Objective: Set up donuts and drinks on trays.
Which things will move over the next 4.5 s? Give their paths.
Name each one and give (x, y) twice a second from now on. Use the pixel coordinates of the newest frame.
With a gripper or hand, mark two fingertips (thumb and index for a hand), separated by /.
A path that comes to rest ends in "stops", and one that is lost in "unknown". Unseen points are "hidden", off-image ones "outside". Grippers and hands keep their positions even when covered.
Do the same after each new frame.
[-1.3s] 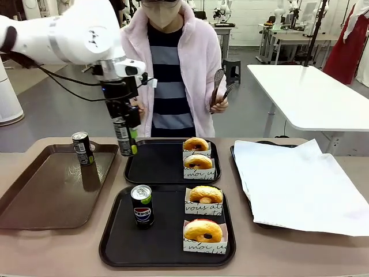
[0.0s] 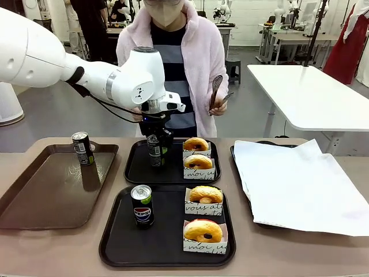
hand on the left: (144, 112)/(142, 115) (152, 114)/(150, 118) (157, 113)/(155, 116) stops
hand on the right: (216, 104)/(219, 107) (223, 105)/(225, 110) (223, 107)/(225, 112) (222, 108)/(225, 113) stops
robot's left gripper: (164, 153)/(154, 147) (167, 153)/(154, 145) (165, 143)/(148, 134) (152, 136)/(132, 130) (145, 139)/(125, 135) (119, 140)/(96, 137) (72, 145)/(44, 142) (74, 147)/(47, 144) (48, 139)/(26, 155) (31, 139)/(24, 163)

